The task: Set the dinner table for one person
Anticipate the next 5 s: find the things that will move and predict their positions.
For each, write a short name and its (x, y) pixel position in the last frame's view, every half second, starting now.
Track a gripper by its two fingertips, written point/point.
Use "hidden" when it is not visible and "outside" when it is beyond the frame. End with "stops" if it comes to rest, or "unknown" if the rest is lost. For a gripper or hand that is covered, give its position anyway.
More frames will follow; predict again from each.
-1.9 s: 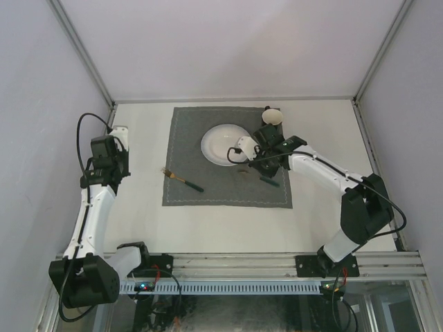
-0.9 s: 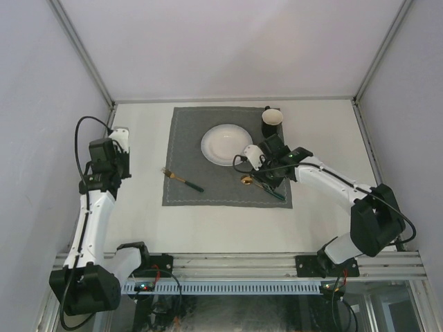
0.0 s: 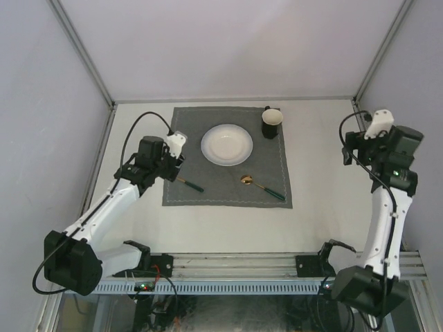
gold fork with green handle: (183, 180) hidden hidden hidden hidden hidden hidden hidden hidden hidden (201, 185)
robot's left gripper: (166, 163)/(178, 170) (194, 175)/(197, 187) (197, 180)/(196, 193) (198, 177)/(197, 186) (198, 180)/(198, 188) (198, 185)/(198, 185) (197, 182)/(197, 182) (204, 168)/(204, 168) (194, 192)/(194, 192) (213, 111)/(222, 121) (162, 141)/(174, 144)
robot's right gripper: (341, 149)/(365, 145) (332, 168)/(353, 167) (331, 169)/(352, 167) (331, 169)/(353, 167) (330, 169)/(352, 168) (330, 170)/(352, 168) (329, 169)/(351, 167) (328, 170)/(350, 167) (329, 170)/(351, 168) (326, 172)/(348, 170) (284, 170)/(302, 159)

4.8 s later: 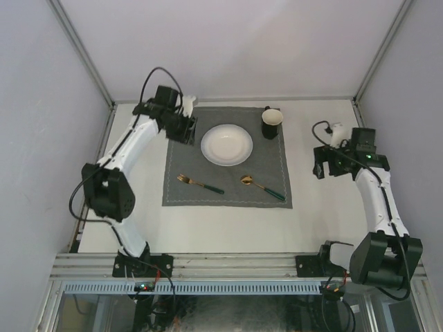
robot's left gripper: (185, 141)/(195, 144) (117, 153)/(132, 153) (114, 169)/(128, 169) stops
robot's right gripper: (313, 171)/(333, 166) (232, 166)/(242, 151) (210, 184)/(216, 169) (209, 195)/(213, 183) (210, 193)/(212, 187) (210, 190)/(211, 189) (207, 195)/(208, 190) stops

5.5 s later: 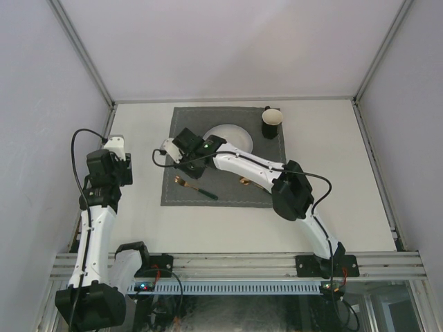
gold fork with green handle: (196, 188) (196, 188) (197, 190) (195, 187) (189, 179) (171, 154) hidden hidden hidden hidden (190, 175)
robot's right gripper: (192, 177)/(192, 177) (202, 194)/(206, 185) (212, 195)/(214, 191) (213, 194)/(214, 194) (205, 187)/(205, 186) (187, 165)/(188, 165) (185, 162)/(185, 162) (186, 173)/(187, 173) (192, 181)/(193, 181) (180, 186)/(196, 186) (177, 176)/(200, 173)

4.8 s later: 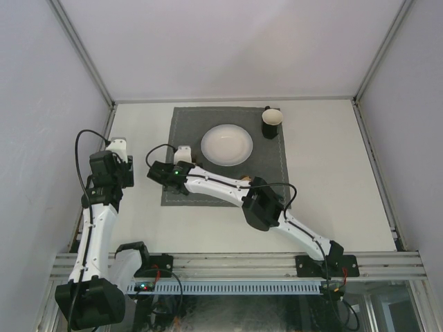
gold spoon with green handle: (262, 188) (262, 188) (262, 188) (262, 188) (262, 188) (262, 188) (262, 188) (261, 189) (261, 189) (258, 176) (286, 171)
robot's right gripper: (176, 184)/(199, 183) (206, 157)/(227, 149) (258, 190)/(269, 176) (274, 196)/(279, 189) (276, 198)/(280, 193) (276, 202)/(279, 197) (277, 200)/(280, 196) (276, 201)/(278, 198) (277, 200)/(278, 199) (277, 188)/(278, 187) (302, 191)/(303, 191)

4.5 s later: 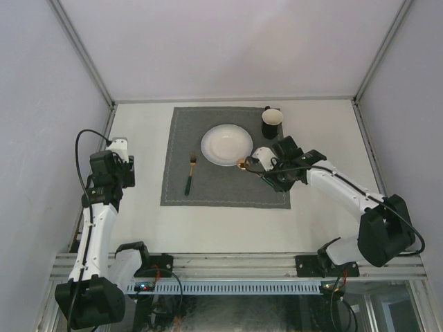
gold spoon with green handle: (258, 175) (288, 171) (315, 166) (309, 175) (312, 176) hidden (325, 172) stops
robot's right gripper: (278, 188)/(278, 187) (303, 191)/(303, 191) (332, 182)/(333, 182) (328, 186)/(329, 185) (334, 180)/(335, 179) (327, 185)/(336, 174) (324, 176)/(333, 169) (324, 185)/(331, 180) (319, 183)/(326, 177) (340, 181)/(347, 173) (337, 189)/(344, 182)

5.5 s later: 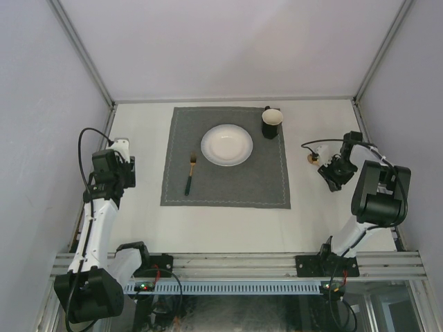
gold spoon with green handle: (325, 172) (318, 173) (284, 154) (276, 154) hidden (261, 167) (272, 175) (269, 176) stops
robot's right gripper: (331, 190)/(337, 183) (331, 187)/(332, 187) (297, 169)/(297, 168) (281, 171)/(282, 171) (260, 178)/(261, 178) (261, 183)/(263, 182) (274, 193)/(275, 193) (272, 194)/(273, 194) (264, 196)/(276, 195) (253, 184)/(276, 181) (257, 184)/(281, 181)

